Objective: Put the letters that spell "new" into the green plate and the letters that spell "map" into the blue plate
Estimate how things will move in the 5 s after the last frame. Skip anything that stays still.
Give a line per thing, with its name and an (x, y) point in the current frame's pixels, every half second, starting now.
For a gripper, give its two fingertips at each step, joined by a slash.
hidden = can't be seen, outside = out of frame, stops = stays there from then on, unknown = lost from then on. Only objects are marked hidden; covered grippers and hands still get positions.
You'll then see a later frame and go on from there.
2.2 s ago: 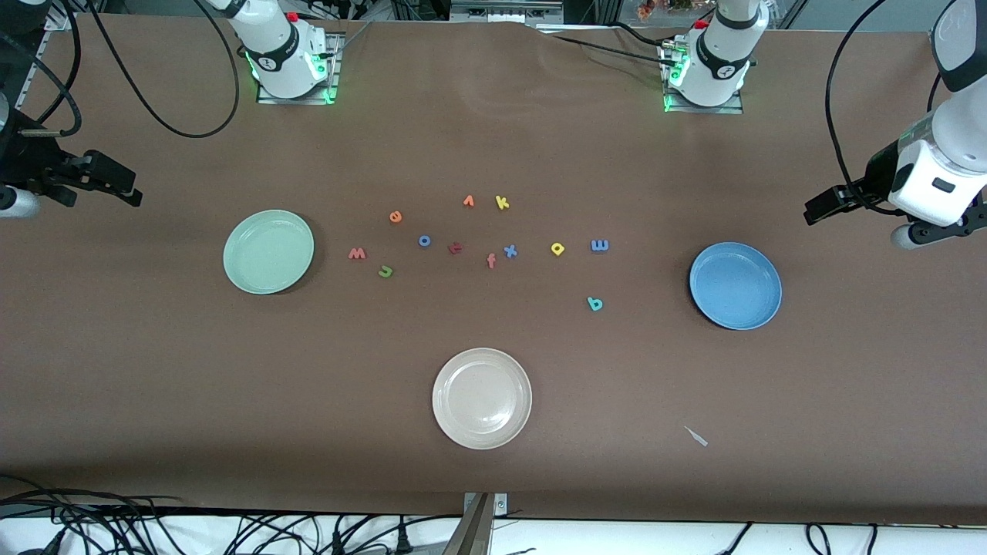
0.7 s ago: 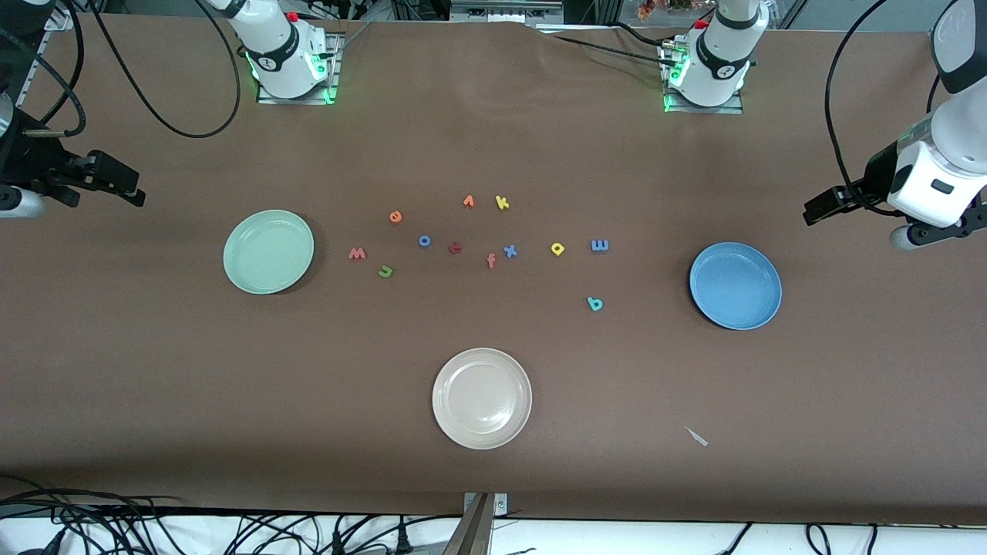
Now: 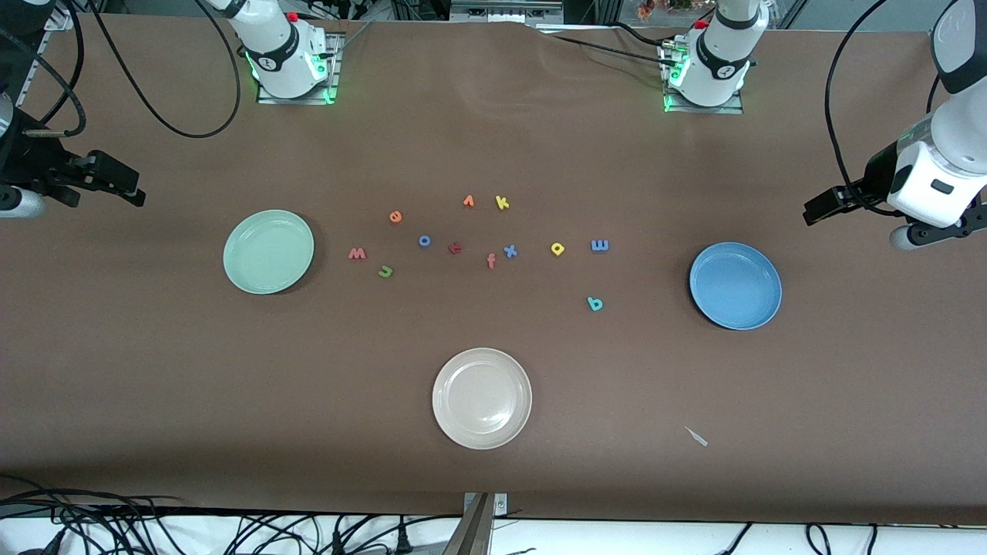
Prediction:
robot's left gripper: (807, 219)/(860, 204) (807, 219)/(859, 204) (806, 220)/(858, 205) (805, 220)/(858, 205) (805, 220)/(858, 205) (807, 220)/(859, 205) (805, 217)/(857, 202) (777, 233)/(826, 218) (711, 262)/(749, 233) (646, 270)/(665, 234) (603, 256)/(612, 220)
robot's right gripper: (80, 202)/(140, 201) (81, 202)/(140, 201) (93, 204)/(153, 202) (94, 205)/(154, 203) (94, 205)/(153, 203) (94, 205)/(153, 203) (95, 207)/(154, 205) (96, 208)/(155, 207) (133, 218)/(189, 215) (233, 235)/(284, 242) (283, 240)/(324, 258)

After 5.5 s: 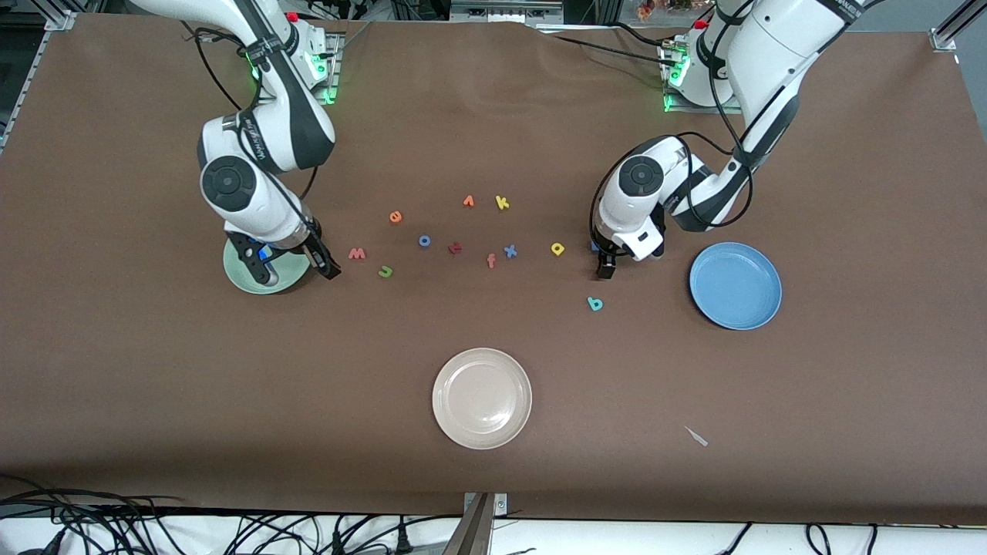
pink letter w: (356, 253) (356, 253) (356, 253) (356, 253) (356, 253) (357, 254) (345, 249) (316, 247) (284, 246) hidden hidden
blue letter m: (600, 245) hidden hidden hidden hidden hidden hidden hidden (739, 287) stops
robot's left gripper: (599, 271)/(600, 236) (598, 269)/(598, 251) (601, 263)/(603, 250) (623, 254)/(629, 241) (689, 263)/(702, 254) (720, 285)/(734, 282) (710, 293)/(745, 286) (630, 292)/(671, 280) (588, 293)/(626, 282) (579, 304)/(613, 289) (579, 307)/(602, 297)
robot's right gripper: (311, 235)/(333, 269) (336, 238)/(338, 274) (355, 237)/(355, 266) (357, 240)/(357, 267) (358, 244)/(358, 264) (359, 249)/(359, 261) (350, 245)/(351, 256) (292, 235)/(297, 245) (280, 238)/(287, 249) (280, 227)/(304, 256) (336, 238)/(369, 262)

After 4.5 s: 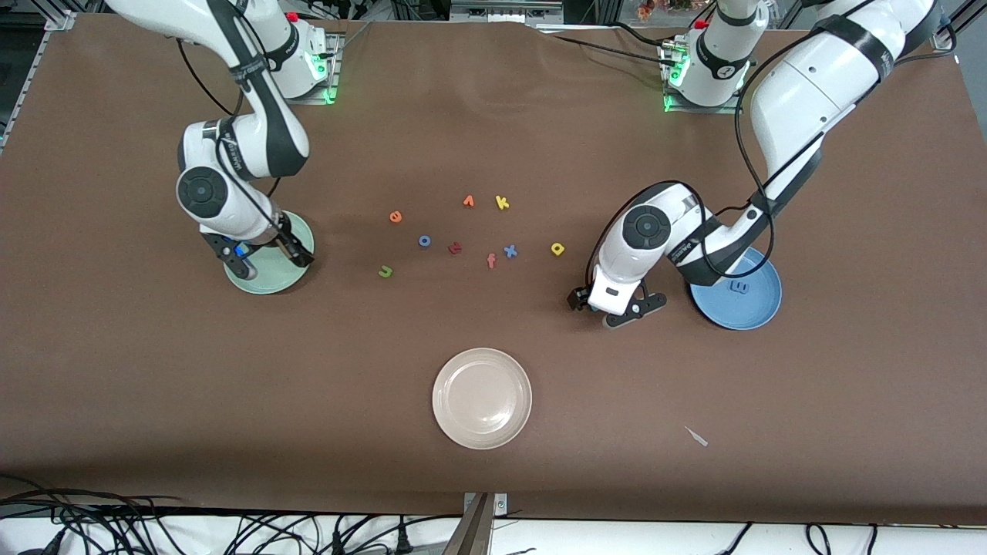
green letter n: (386, 271) (386, 271) (386, 271) (386, 271) (386, 271) (386, 271) hidden (239, 242) hidden hidden (253, 240)
robot's left gripper: (579, 304)/(613, 290) (579, 307)/(602, 297) (597, 302)/(608, 297) (660, 291)/(673, 289) (734, 289)/(746, 291) (714, 284)/(739, 285) (638, 273)/(680, 267) (556, 257)/(592, 240) (539, 260)/(571, 240) (543, 258)/(564, 243) (548, 255)/(557, 248)
robot's right gripper: (282, 227)/(307, 257) (338, 240)/(371, 263) (370, 262)/(400, 279) (374, 263)/(399, 277) (379, 266)/(395, 275) (381, 268)/(391, 273) (297, 243)/(308, 247) (239, 236)/(250, 239) (236, 232)/(264, 239) (264, 219)/(303, 227) (348, 200)/(386, 208)

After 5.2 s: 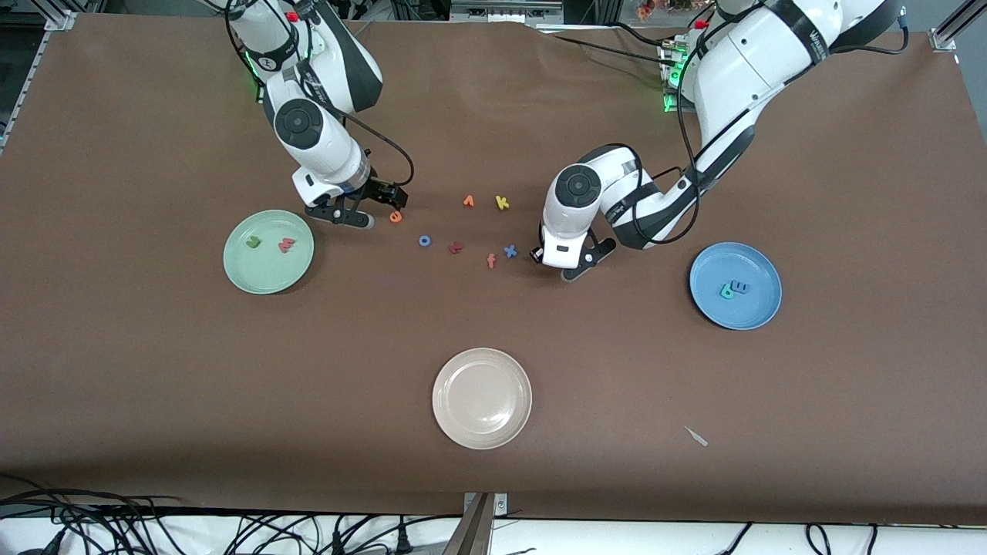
orange letter e: (396, 216) (396, 216) (396, 216) (396, 216) (391, 216) (355, 230) (303, 251) (266, 266) stops
robot's left gripper: (549, 255)/(558, 249) (613, 268)/(625, 263) (699, 275)/(712, 274) (730, 275)/(751, 277) (751, 282)/(797, 282) (780, 285)/(826, 279) (814, 270)/(862, 254) (844, 205)/(896, 187) (838, 194)/(894, 178) stops
robot's right gripper: (359, 199)/(397, 207) (369, 210)/(402, 216) (377, 215)/(404, 219) (384, 217)/(401, 220) (387, 219)/(398, 220) (321, 224)/(333, 225) (266, 263)/(278, 262) (249, 270)/(275, 266) (235, 257)/(272, 250) (195, 241)/(243, 230) (121, 216)/(174, 208)

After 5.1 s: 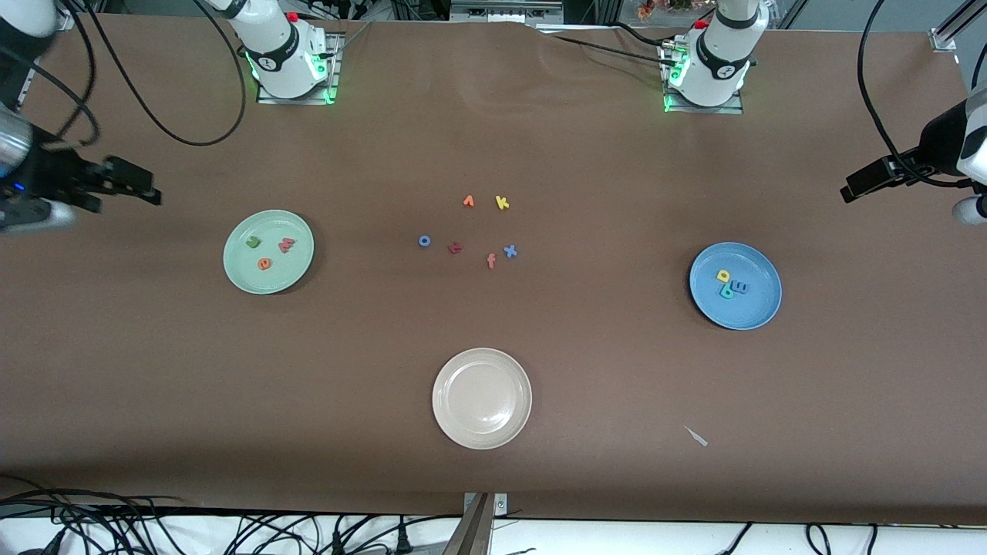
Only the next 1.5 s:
robot's right gripper: (104, 208)/(159, 200) (72, 200)/(132, 194) (82, 201)/(143, 194) (71, 199)/(133, 193)

